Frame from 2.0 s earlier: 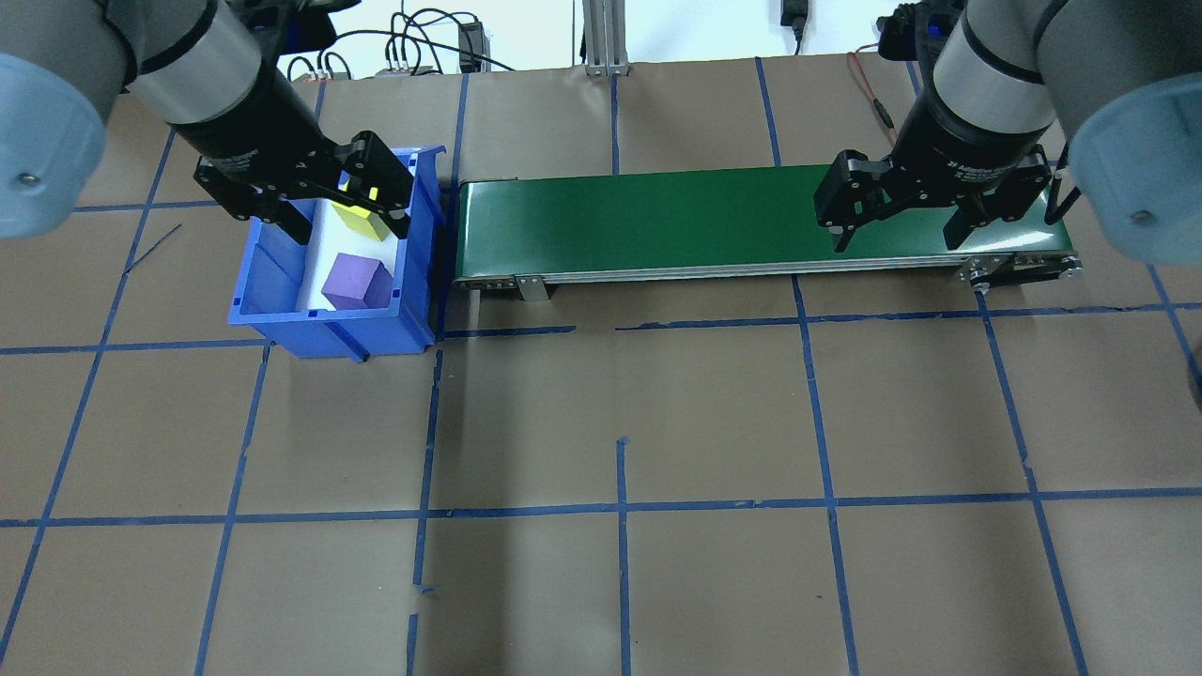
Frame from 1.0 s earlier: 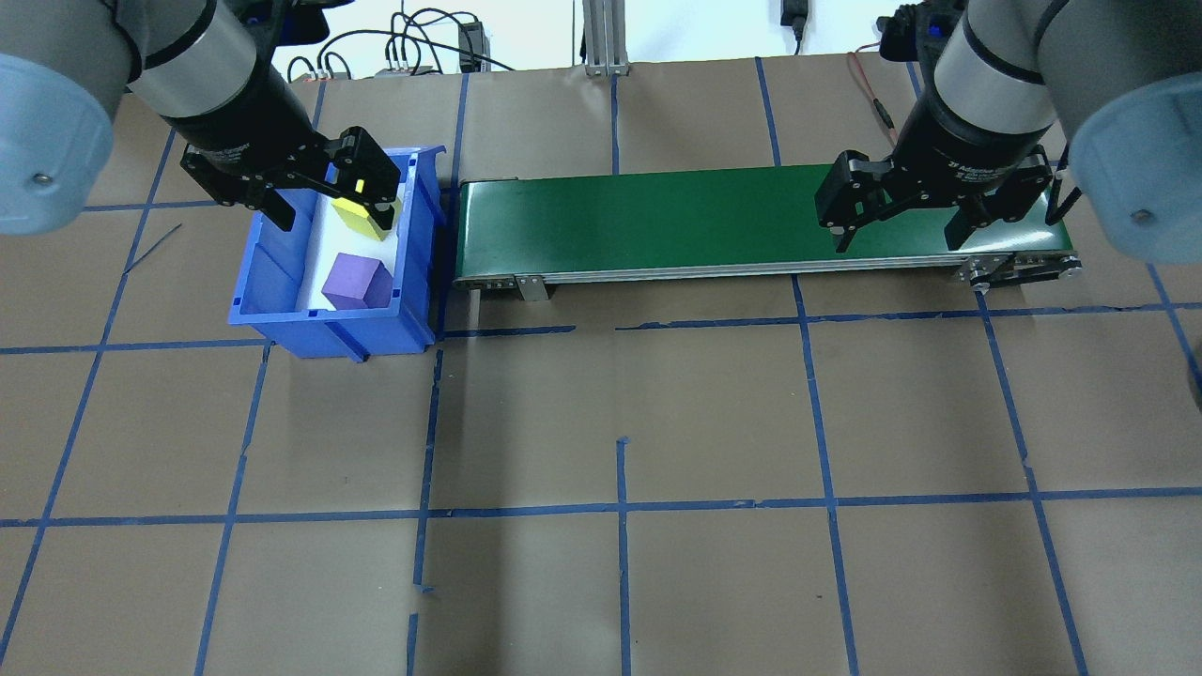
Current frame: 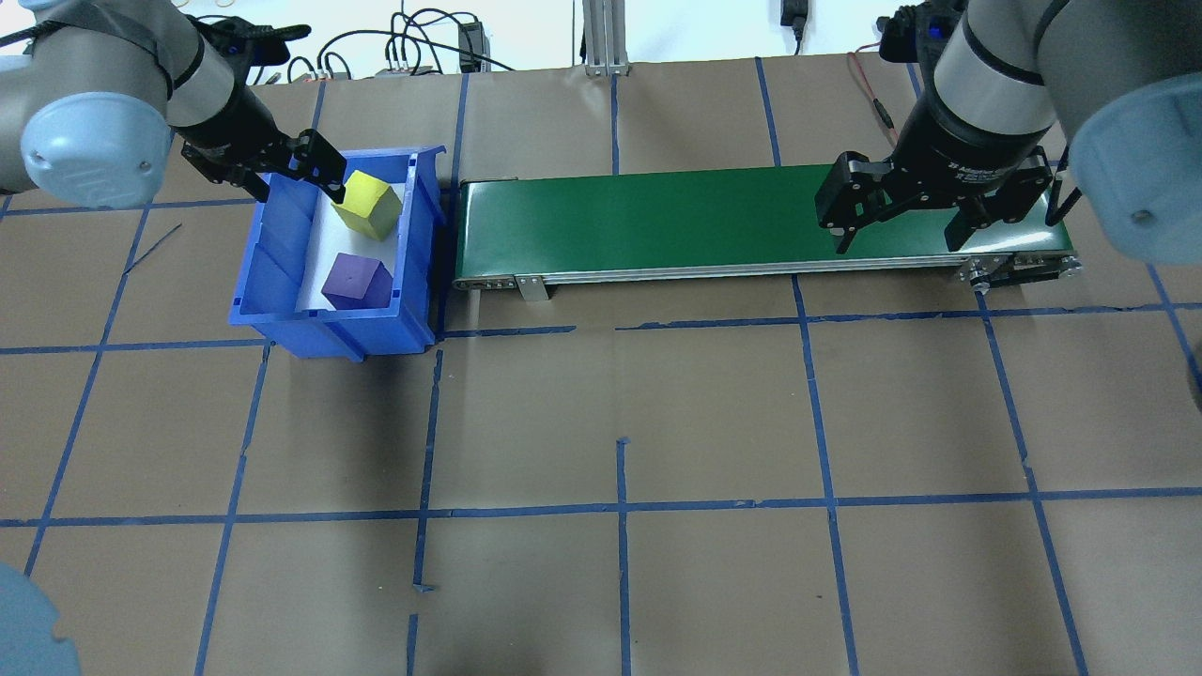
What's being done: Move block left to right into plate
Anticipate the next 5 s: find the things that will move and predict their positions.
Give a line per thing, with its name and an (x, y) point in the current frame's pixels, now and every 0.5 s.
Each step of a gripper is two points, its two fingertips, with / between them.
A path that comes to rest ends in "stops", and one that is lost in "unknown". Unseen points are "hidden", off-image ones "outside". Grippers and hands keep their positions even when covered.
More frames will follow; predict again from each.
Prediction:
purple block: (357, 284) (357, 284) (357, 284) (357, 284) (357, 284) (350, 270) (338, 189) (379, 154) (439, 161) (480, 190) (509, 206)
robot's left gripper: (267, 194)/(338, 196) (302, 238)/(366, 240) (314, 264)/(375, 268) (320, 273)/(377, 277) (336, 281)/(374, 284) (330, 269)/(367, 273) (304, 183)/(348, 190) (349, 141)/(393, 146) (427, 156)/(468, 156) (459, 182)/(507, 182) (458, 191)/(522, 188)

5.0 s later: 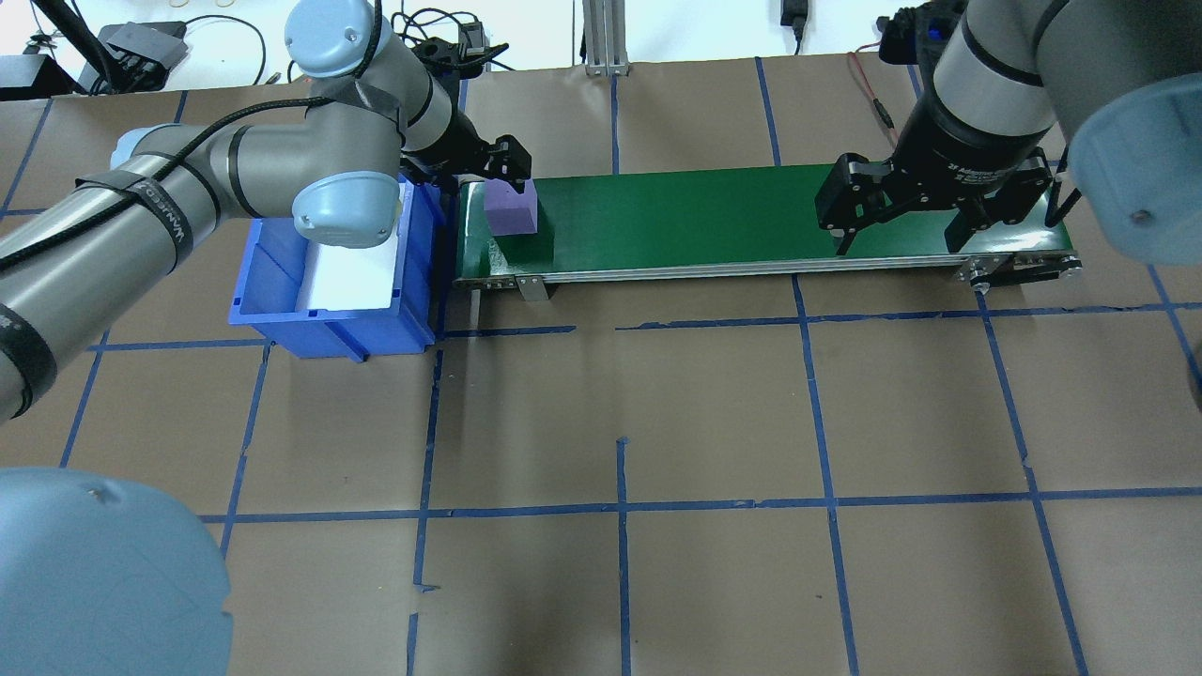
purple block: (511, 207) (528, 201) (558, 199) (582, 199) (600, 199) (632, 197) (656, 195) (681, 194) (707, 193) (732, 192) (757, 192)
yellow block: hidden (366, 205) (366, 205) (366, 205) (366, 205) (366, 205) (366, 205) (366, 205) (368, 205) (359, 178) (346, 106)
robot's left gripper: (457, 190)/(522, 187) (439, 148)/(508, 147) (377, 109)/(448, 116) (318, 119)/(385, 131) (328, 153)/(384, 176) (342, 180)/(394, 203) (341, 183)/(392, 206) (337, 190)/(389, 212) (357, 206)/(384, 218) (351, 188)/(374, 198) (325, 108)/(353, 117)

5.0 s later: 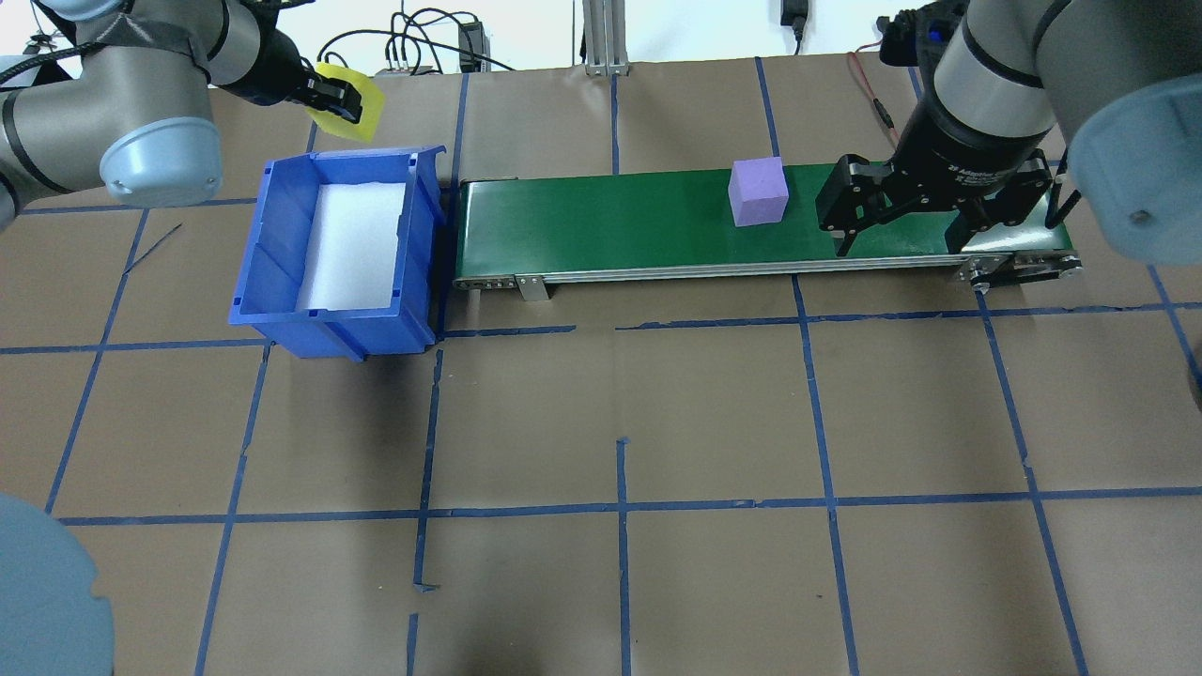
purple block: (759, 192) (783, 190) (807, 190) (833, 187) (858, 186) (884, 186) (910, 184) (936, 184) (960, 184) (984, 183) (1064, 173)
yellow block: (346, 101) (444, 116) (490, 189) (510, 212) (525, 213) (550, 210) (576, 208) (601, 208) (625, 206) (649, 205) (675, 205)
robot's left gripper: (328, 106)/(357, 115) (429, 114)/(461, 118) (475, 186)/(505, 188) (473, 208)/(535, 213) (463, 174)/(530, 180) (402, 169)/(481, 178) (312, 245)/(407, 256) (277, 266)/(376, 272) stops
robot's right gripper: (841, 248)/(945, 247) (841, 248)/(946, 247) (841, 248)/(945, 247) (851, 244)/(955, 244) (927, 198)/(1028, 207) (976, 153)/(1060, 155) (972, 157)/(1039, 161) (952, 164)/(1012, 172) (938, 164)/(994, 174) (959, 183)/(987, 186) (1055, 177)/(1077, 175)

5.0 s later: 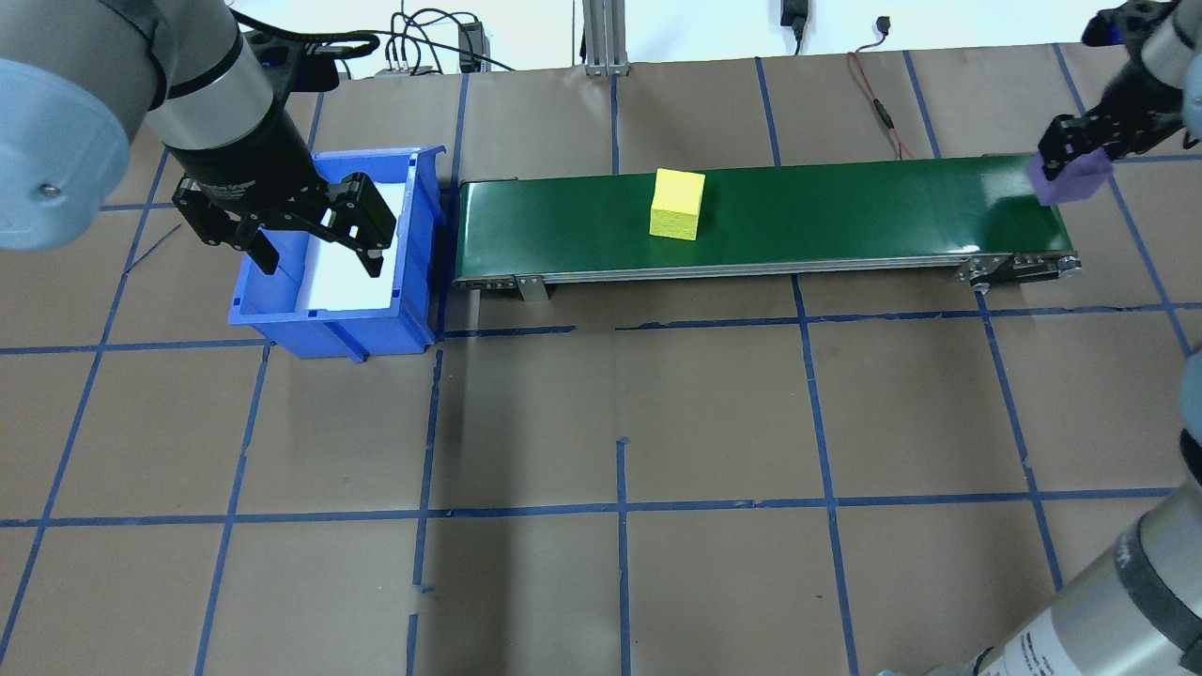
yellow block: (676, 205) (706, 202) (730, 201) (756, 201) (780, 199) (803, 197) (831, 196) (856, 195) (878, 193) (902, 193) (928, 193)
robot's right gripper: (1067, 179)/(1089, 177) outside outside outside outside (1109, 191)/(1176, 198) (995, 169)/(1058, 189) (934, 152)/(995, 179) (912, 149)/(973, 179) (892, 155)/(952, 183) (892, 179)/(940, 199)

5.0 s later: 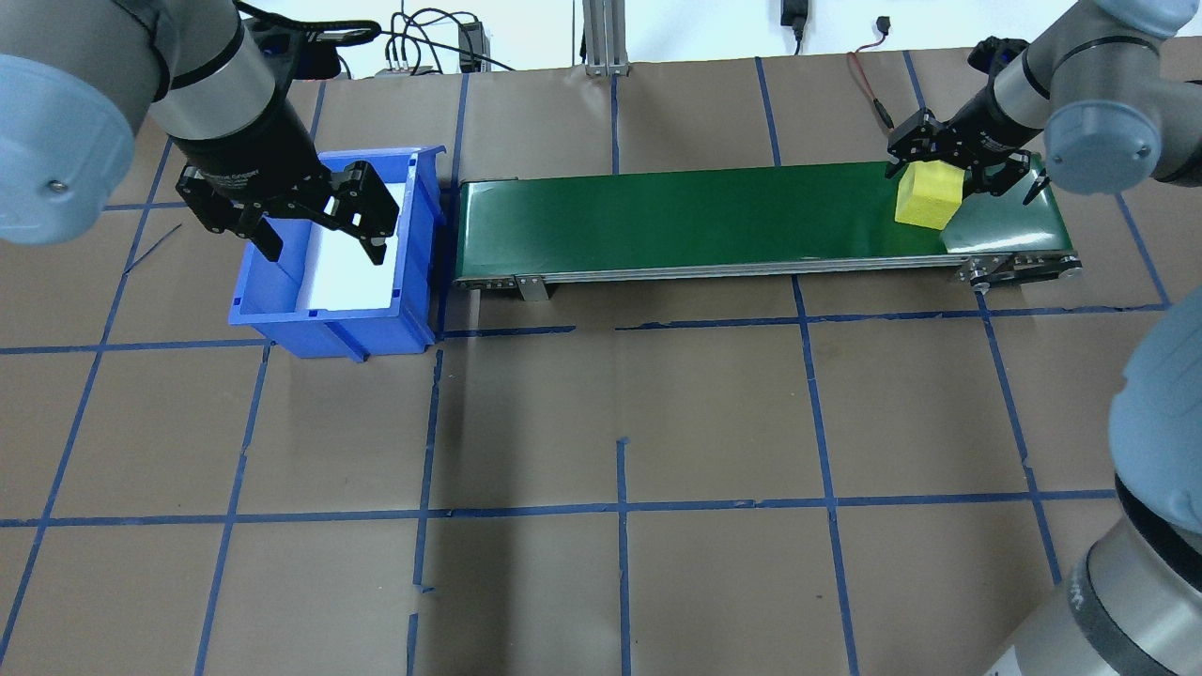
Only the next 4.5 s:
yellow block: (930, 193) (971, 209) (1135, 268) hidden hidden hidden hidden hidden hidden hidden
robot's right gripper: (894, 182)/(937, 200) (951, 206)/(971, 210) (1116, 247)/(1142, 247) outside outside outside outside outside outside (1084, 217)/outside

